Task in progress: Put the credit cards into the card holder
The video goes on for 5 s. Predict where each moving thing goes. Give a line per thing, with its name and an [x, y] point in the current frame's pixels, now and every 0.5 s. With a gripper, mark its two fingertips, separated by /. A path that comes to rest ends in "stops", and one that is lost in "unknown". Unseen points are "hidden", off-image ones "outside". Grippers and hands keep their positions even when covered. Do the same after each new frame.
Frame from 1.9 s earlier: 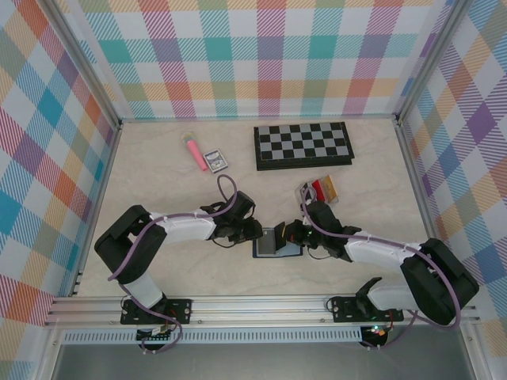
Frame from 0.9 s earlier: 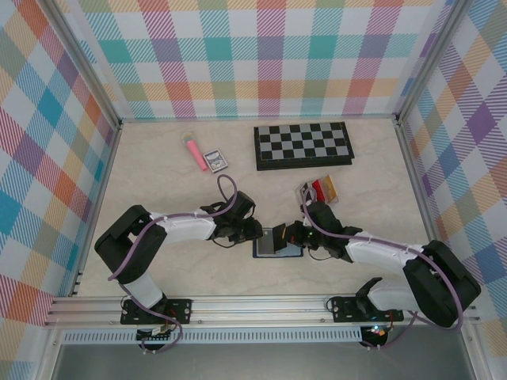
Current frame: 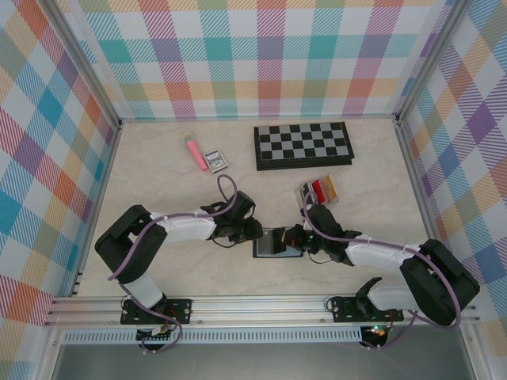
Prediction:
navy blue card holder: [277, 242] [277, 242] [278, 242] [279, 242] [281, 243] [285, 242] [285, 240] [284, 238] [286, 237] [290, 238] [291, 240]
black credit card: [279, 240] [269, 241] [269, 241] [269, 241] [271, 242] [276, 241] [279, 238] [284, 237] [287, 236] hidden hidden
robot's left gripper: [253, 237]/[260, 235] [253, 237]/[260, 235] [253, 236]/[262, 234] [252, 237]/[265, 232] [257, 237]/[266, 234] [265, 235]/[271, 232] [272, 226]/[276, 225] [268, 226]/[269, 226] [276, 221]/[276, 221] [294, 234]/[304, 234] [291, 228]/[305, 227]
robot's right gripper: [283, 239]/[283, 239] [274, 239]/[275, 240] [269, 238]/[276, 240] [288, 234]/[308, 236] [299, 242]/[309, 242] [302, 242]/[308, 242] [300, 239]/[309, 240] [311, 238]/[316, 238] [311, 238]/[313, 238] [312, 236]/[317, 238] [314, 238]/[317, 239]

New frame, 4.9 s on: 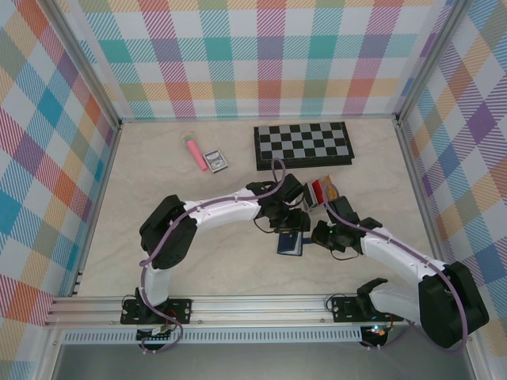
robot's left gripper: [291, 230]/[305, 229] [289, 227]/[302, 226] [273, 223]/[287, 222] [272, 236]/[285, 235] [274, 239]/[286, 238] stops
robot's right gripper: [314, 238]/[318, 239] [314, 237]/[316, 238] [314, 238]/[314, 238] [312, 238]/[312, 238] [310, 237]/[313, 238] [311, 238]/[314, 239] [306, 234]/[314, 237] [308, 235]/[311, 236] [309, 237]/[312, 238] [310, 237]/[310, 237] [299, 235]/[299, 235]

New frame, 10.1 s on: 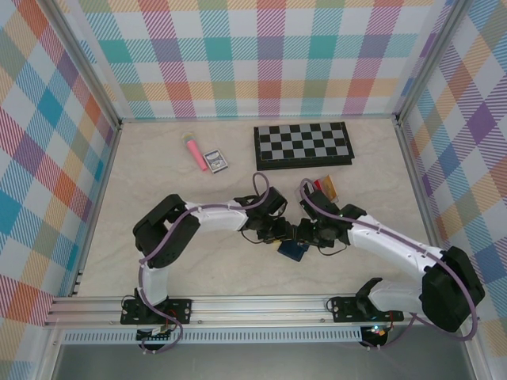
robot's left gripper: [282, 240]/[290, 239] [287, 243]/[293, 240] [287, 244]/[293, 241] [287, 243]/[293, 241] [287, 243]/[293, 241] [287, 243]/[293, 241] [287, 244]/[293, 241] [286, 243]/[292, 241] [224, 202]/[244, 196] [154, 187]/[181, 179] [150, 182]/[178, 178]
robot's right gripper: [300, 237]/[308, 239] [301, 242]/[312, 245] [303, 241]/[311, 243] [305, 242]/[308, 242] [304, 239]/[304, 240] [302, 240]/[302, 240] [302, 241]/[302, 241] [300, 240]/[305, 241] [351, 205]/[374, 213] [347, 189]/[369, 192] [339, 181]/[366, 183]

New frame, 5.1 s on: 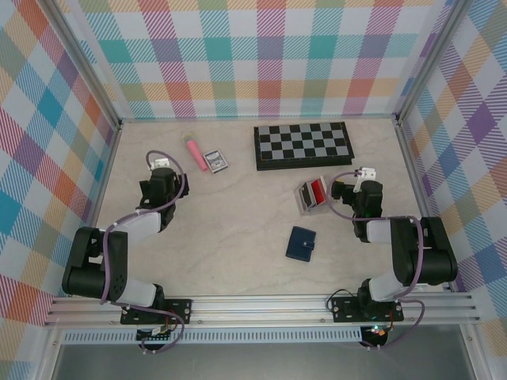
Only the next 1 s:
robot's left gripper: [151, 181]/[177, 177] [161, 194]/[188, 191] [161, 190]/[187, 187]

